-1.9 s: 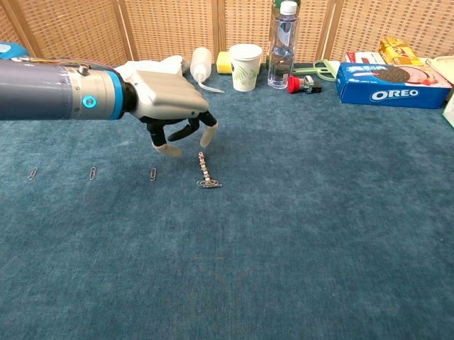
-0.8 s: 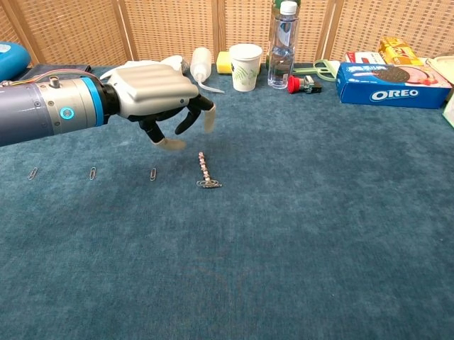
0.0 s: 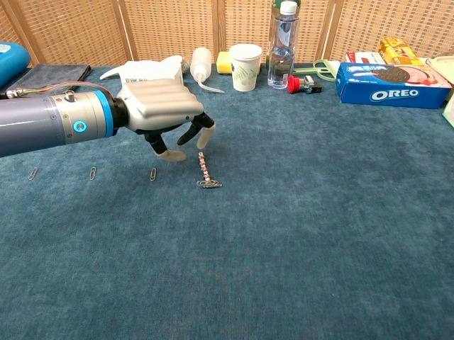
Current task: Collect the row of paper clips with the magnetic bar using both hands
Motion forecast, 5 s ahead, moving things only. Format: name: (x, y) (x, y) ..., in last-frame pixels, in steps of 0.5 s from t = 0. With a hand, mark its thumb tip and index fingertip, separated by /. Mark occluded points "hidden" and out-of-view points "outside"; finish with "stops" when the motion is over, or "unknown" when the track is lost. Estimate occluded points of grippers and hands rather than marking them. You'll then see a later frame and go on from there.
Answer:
small bunch of paper clips: (209, 184) (209, 184) (209, 184) (209, 184) (209, 184) (211, 182) (213, 180) (213, 180) (216, 179) stops
left robot hand: (184, 157)/(200, 147) (195, 163)/(210, 154) (199, 164)/(213, 155) (200, 167)/(215, 159) (197, 169)/(212, 160) (184, 167)/(199, 159) (183, 166)/(198, 158) (189, 168)/(201, 160) (194, 171)/(206, 163) (196, 171)/(206, 165) (193, 168)/(200, 161)

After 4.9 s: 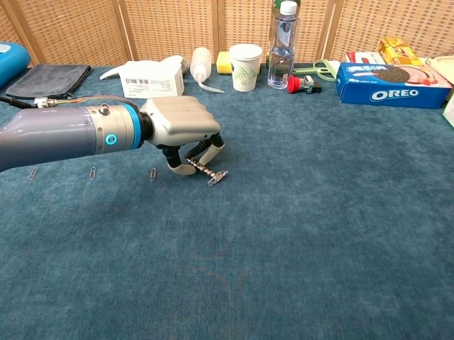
beaded magnetic bar: (201, 168) (194, 157) (181, 130) (138, 137) (127, 149) (138, 157) (139, 161) (139, 157) (109, 145) (75, 141) (74, 153)
metal paper clip: (153, 174) (153, 174) (153, 174) (153, 174) (153, 174) (153, 174) (153, 176) (152, 171) (124, 159) (89, 154) (88, 166)
small bunch of paper clips: (218, 178) (209, 171) (196, 144) (151, 154) (139, 166) (149, 174) (150, 177) (151, 174) (123, 161) (89, 157) (88, 168)
left robot hand: (194, 171)/(201, 164) (187, 159)/(193, 153) (175, 132)/(181, 125) (131, 139)/(139, 132) (120, 149)/(127, 143) (131, 157)/(138, 151) (131, 161)/(139, 154) (132, 158)/(139, 151) (103, 146)/(110, 139) (68, 142)/(75, 135) (67, 153)/(74, 146)

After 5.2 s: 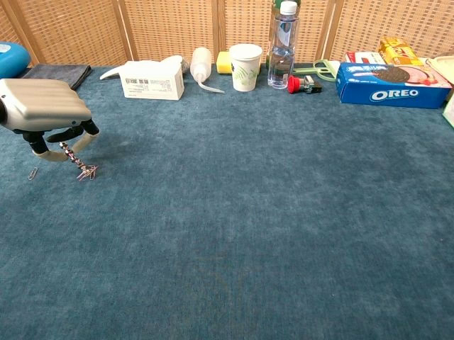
beaded magnetic bar: (74, 157) (77, 161) (75, 146) (31, 140) (12, 152) (13, 154) (17, 138) (19, 116) (20, 96) (35, 104) (55, 135)
metal paper clip: (88, 171) (91, 174) (90, 161) (48, 154) (29, 163) (31, 165) (37, 150) (40, 129) (42, 107) (55, 114) (64, 145)
metal paper clip: (93, 174) (93, 174) (94, 166) (53, 159) (33, 166) (37, 166) (44, 153) (48, 134) (50, 114) (63, 121) (62, 152)
metal paper clip: (33, 174) (33, 174) (33, 174) (33, 174) (33, 173) (38, 169) (49, 159) (46, 139) (53, 121) (66, 129) (51, 159)
small bunch of paper clips: (87, 173) (90, 176) (89, 162) (47, 155) (27, 165) (30, 166) (36, 152) (40, 131) (41, 109) (55, 116) (62, 145)
left robot hand: (67, 157)/(74, 150) (70, 161)/(77, 154) (68, 147)/(75, 140) (23, 142)/(31, 134) (2, 152)/(11, 144) (4, 154)/(13, 147) (9, 140)/(17, 132) (13, 119)/(21, 111) (14, 99)/(21, 90) (28, 106)/(35, 97) (22, 108)/(67, 69)

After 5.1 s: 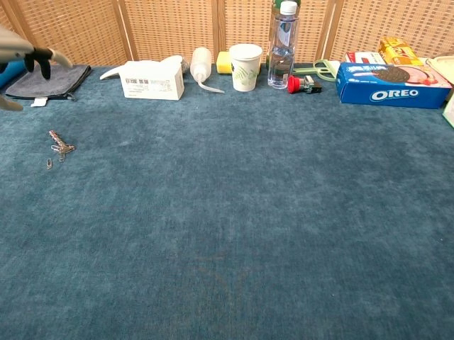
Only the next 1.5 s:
left robot hand: (21, 108)/(71, 65) (0, 85)/(41, 39) outside outside

